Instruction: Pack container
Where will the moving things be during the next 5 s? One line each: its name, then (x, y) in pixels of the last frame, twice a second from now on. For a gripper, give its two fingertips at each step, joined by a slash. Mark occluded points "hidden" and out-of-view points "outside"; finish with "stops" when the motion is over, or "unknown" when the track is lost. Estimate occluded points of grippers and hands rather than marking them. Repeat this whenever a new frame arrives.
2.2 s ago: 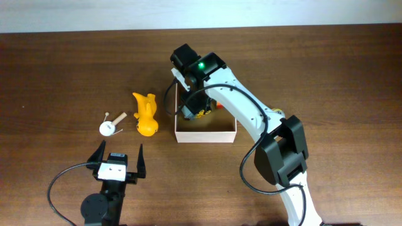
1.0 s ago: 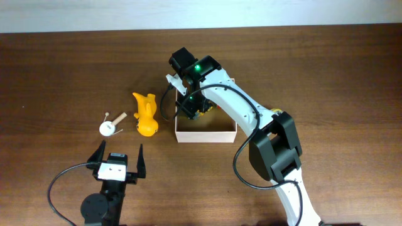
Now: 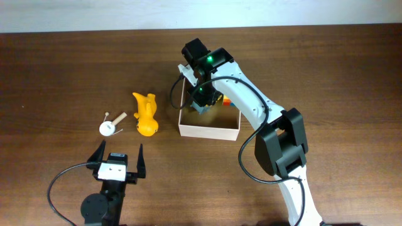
white cardboard box: (211, 107) (211, 107) (206, 109) (193, 112) (188, 114) stops
yellow and grey toy truck: (205, 100) (202, 98) (197, 101) (188, 110) (185, 113) (185, 113) (183, 114) (182, 113) (179, 113) (176, 113) (172, 115)
multicoloured puzzle cube: (231, 97) (231, 97) (224, 98) (209, 101) (203, 102) (203, 102) (203, 102) hidden hidden hidden (202, 102)
robot's right gripper: (200, 101)/(206, 96) (201, 102)/(207, 97) (186, 100)/(191, 95) (189, 92)/(194, 88) (184, 103)/(196, 93) (182, 118)/(201, 105) (189, 114)/(196, 110) (193, 116)/(197, 114) (193, 114)/(196, 112) (183, 112)/(186, 110) (179, 108)/(182, 105)

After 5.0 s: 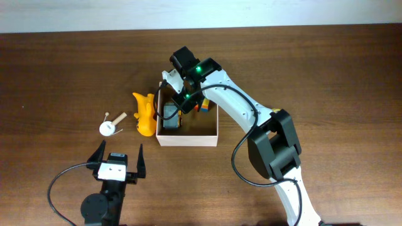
yellow and grey toy truck: (172, 115) (172, 115) (172, 115) (171, 116) (171, 116) (174, 110) (178, 106) stops
robot's right gripper: (179, 108)/(182, 105) (190, 120)/(193, 118) (172, 124)/(174, 121) (167, 118)/(169, 115) (169, 123)/(171, 120) (170, 115)/(172, 112) (175, 108)/(177, 105) (173, 99)/(178, 93) (203, 96)/(206, 93) (196, 109)/(198, 107) (189, 104)/(191, 102)

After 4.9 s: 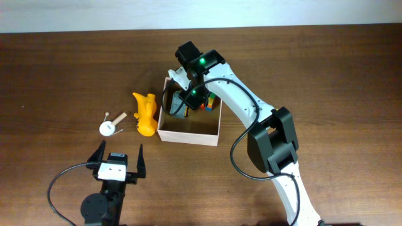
white cardboard box: (190, 112) (190, 112) (190, 112) (192, 110) (194, 109) (195, 107) (195, 107) (195, 107) (195, 107) (209, 109) (209, 109)
yellow and grey toy truck: (180, 104) (178, 104) (176, 104) (178, 102) (180, 100) (182, 98) (182, 98) hidden (182, 98) (190, 104) (190, 104)
multicoloured puzzle cube: (206, 100) (206, 100) (206, 100) (210, 100) (215, 100) (219, 100) (219, 100) hidden (219, 100) hidden (224, 96)
robot's right gripper: (190, 105)/(192, 103) (183, 103)/(185, 102) (185, 99)/(186, 98) (194, 99)/(196, 98) (200, 99)/(201, 98) (204, 97)/(206, 96) (200, 97)/(201, 96) (189, 125)/(190, 124) (211, 125)/(211, 125) (230, 113)/(230, 113) (208, 98)/(209, 97)

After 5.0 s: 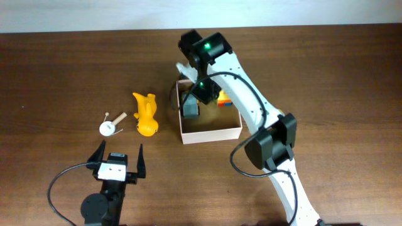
yellow ball: (276, 117) (276, 117) (276, 117) (276, 117) (275, 118) (275, 119) (271, 95) (233, 85) (219, 88) (211, 97) (208, 100)
robot's right gripper: (208, 98)/(209, 97) (233, 75)/(250, 71) (272, 89)/(289, 92) (272, 106)/(289, 108) (264, 116)/(284, 116) (270, 120)/(278, 120) (264, 93)/(272, 93) (225, 85)/(232, 83) (204, 91)/(211, 86) (202, 94)/(216, 85) (211, 91)/(233, 81)

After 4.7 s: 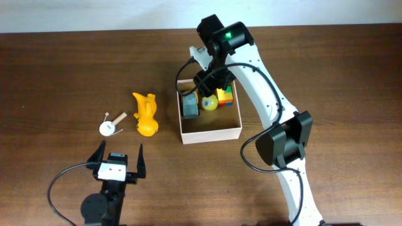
orange rubber animal toy: (146, 115) (146, 115) (146, 115) (146, 115) (146, 115) (146, 115) (145, 115) (144, 116) (139, 109) (176, 101) (203, 111)
robot's left gripper: (106, 141)/(140, 144) (102, 142)/(135, 143) (97, 142)/(132, 142) (95, 120)/(131, 124) (125, 105)/(153, 109) (133, 107)/(156, 110) (141, 107)/(154, 110) (143, 109)/(143, 109) (139, 100)/(139, 100) (181, 86)/(181, 86) (209, 104)/(209, 104)
robot's right gripper: (202, 95)/(217, 85) (244, 76)/(269, 75) (298, 69)/(326, 81) stops

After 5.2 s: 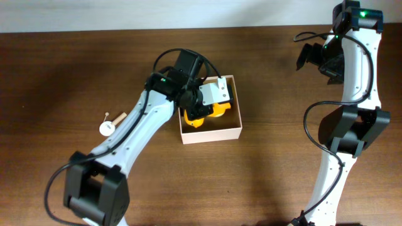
small white rattle drum with wooden handle: (112, 125) (112, 125) hidden (112, 125) (112, 125) (112, 125) (112, 125) (113, 126) (114, 128) (116, 119) (151, 84)
robot's left gripper: (211, 104)/(211, 104) (209, 101)/(213, 117) (172, 74)/(192, 91) (100, 121)/(129, 117) (102, 110)/(131, 116) (113, 109)/(136, 123) (110, 114)/(132, 128) (115, 123)/(121, 127) (118, 125)/(120, 126) (117, 121)/(119, 121) (149, 75)/(151, 75)

